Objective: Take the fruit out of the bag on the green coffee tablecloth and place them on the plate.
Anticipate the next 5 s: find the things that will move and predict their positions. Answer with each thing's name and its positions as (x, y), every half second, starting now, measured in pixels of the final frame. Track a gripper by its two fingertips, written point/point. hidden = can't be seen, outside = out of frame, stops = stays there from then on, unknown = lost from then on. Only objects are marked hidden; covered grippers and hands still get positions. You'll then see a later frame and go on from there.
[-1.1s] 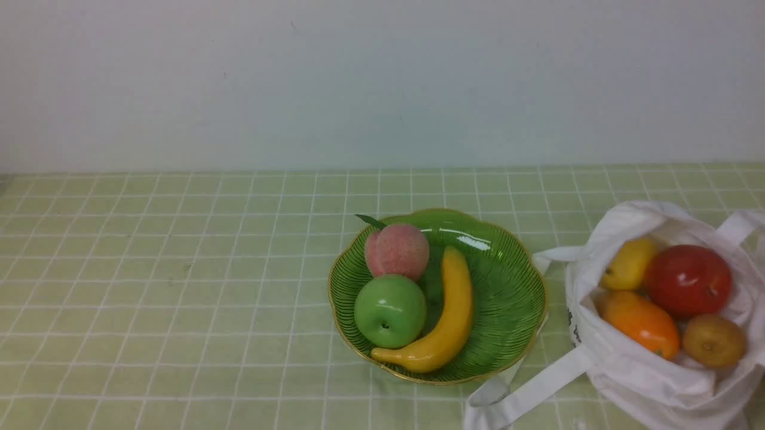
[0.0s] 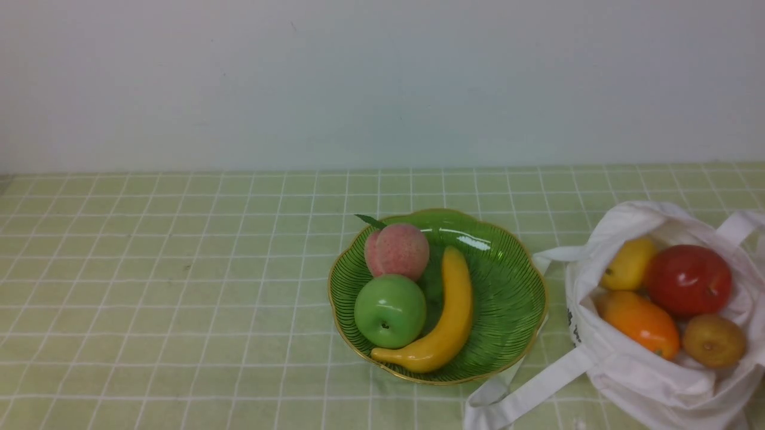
brown kiwi: (714, 340) (714, 340) (714, 340) (714, 340) (714, 340) (714, 340) (721, 337) (731, 332) (651, 322) (565, 311) (490, 301)
robot's right gripper: outside outside outside outside outside (691, 346)/(761, 327) (678, 357)/(744, 336) (701, 347)/(746, 331) (587, 234)/(630, 230) (470, 271)/(517, 263) (511, 224)/(548, 212)

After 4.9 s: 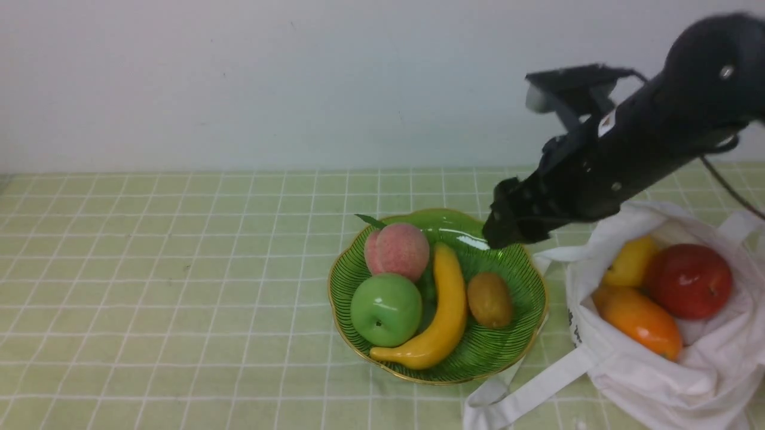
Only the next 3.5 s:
robot's right gripper: (488, 239)/(532, 224) (689, 202)/(689, 202) outside outside outside outside outside outside

